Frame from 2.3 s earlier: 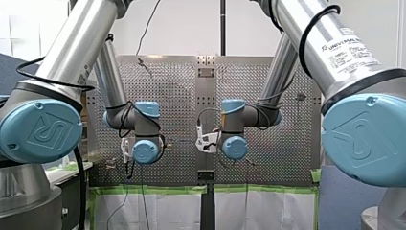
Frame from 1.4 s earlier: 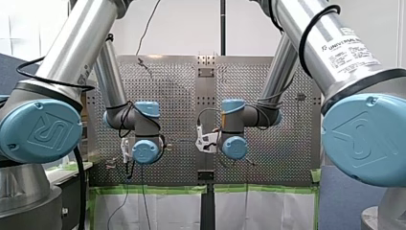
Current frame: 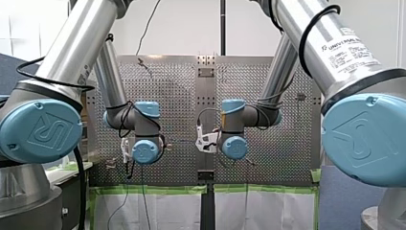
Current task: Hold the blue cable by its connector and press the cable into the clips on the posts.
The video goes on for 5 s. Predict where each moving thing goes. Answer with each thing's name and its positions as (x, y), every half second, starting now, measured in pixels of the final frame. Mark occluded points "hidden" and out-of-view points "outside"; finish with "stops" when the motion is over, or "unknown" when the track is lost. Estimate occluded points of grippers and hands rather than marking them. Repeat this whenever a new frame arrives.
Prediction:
blue cable: (143, 184) (143, 184) (143, 186) (143, 187) (143, 190) (143, 189) (145, 181) (148, 168) (148, 155) (144, 147) (141, 144)
robot's left gripper: (160, 140) (160, 140) (160, 146) (160, 146) (160, 146) (161, 144) (159, 132) (156, 111) (153, 88) (146, 66) (132, 60)
robot's right gripper: (216, 136) (216, 136) (216, 136) (216, 137) (206, 145) (209, 154) (204, 132) (197, 102) (194, 70) (193, 72) (186, 63)

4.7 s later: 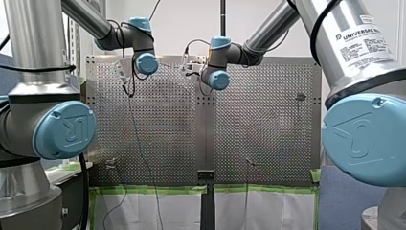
robot's left gripper: (140, 61) (129, 59) (131, 63) (126, 66) (124, 64) (125, 67) (126, 69) (128, 66) (126, 69) (125, 72) (126, 74)
robot's right gripper: (191, 68) (184, 59) (183, 56) (180, 59) (179, 56) (181, 57) (186, 61) stops

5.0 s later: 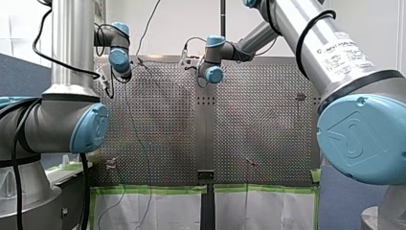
robot's left gripper: (126, 74) (129, 75) (134, 61) (132, 58) (135, 57) (136, 58) (136, 58) (136, 58) (145, 58) (150, 59) (154, 60)

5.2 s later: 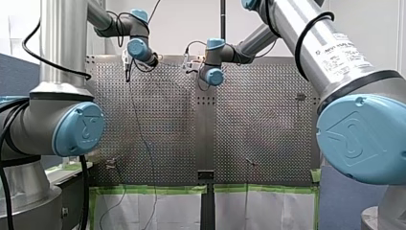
blue cable: (143, 137) (143, 137) (143, 137) (143, 137) (143, 139) (143, 138) (141, 136) (142, 133) (143, 131) (145, 130) (148, 130)
robot's left gripper: (154, 60) (155, 60) (155, 59) (153, 59) (158, 69) (168, 90) (172, 110) (175, 127) (179, 136) (186, 147) (193, 151)
robot's right gripper: (192, 67) (192, 67) (192, 67) (192, 67) (197, 76) (202, 85) (206, 93) (211, 115) (220, 146) (232, 166) (246, 182)

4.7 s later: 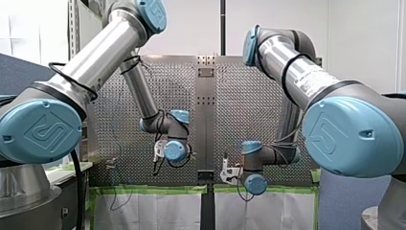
blue cable: (146, 130) (150, 130) (154, 129) (158, 129) (161, 129) (161, 129) (161, 130) (163, 130) stops
robot's left gripper: (187, 150) (199, 152) (212, 165) (219, 178) (223, 192) (226, 196) (236, 186) (239, 174) (242, 161) (238, 164) (242, 161)
robot's right gripper: (238, 170) (251, 184) (267, 182) (275, 180) (272, 173) (272, 167) (272, 165) (274, 160) (281, 155) (286, 155) (287, 156)

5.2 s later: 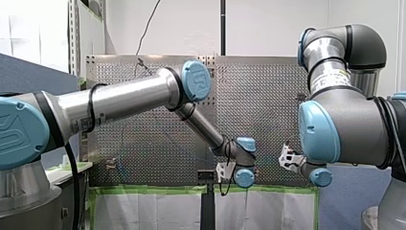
robot's left gripper: (244, 163) (246, 159) (240, 162) (241, 160) (238, 168) (239, 165) (237, 160) (236, 167) (235, 160) stops
robot's right gripper: (289, 155) (291, 155) (290, 155) (289, 158) (288, 157) (288, 155) (286, 158) (283, 162) (281, 155) stops

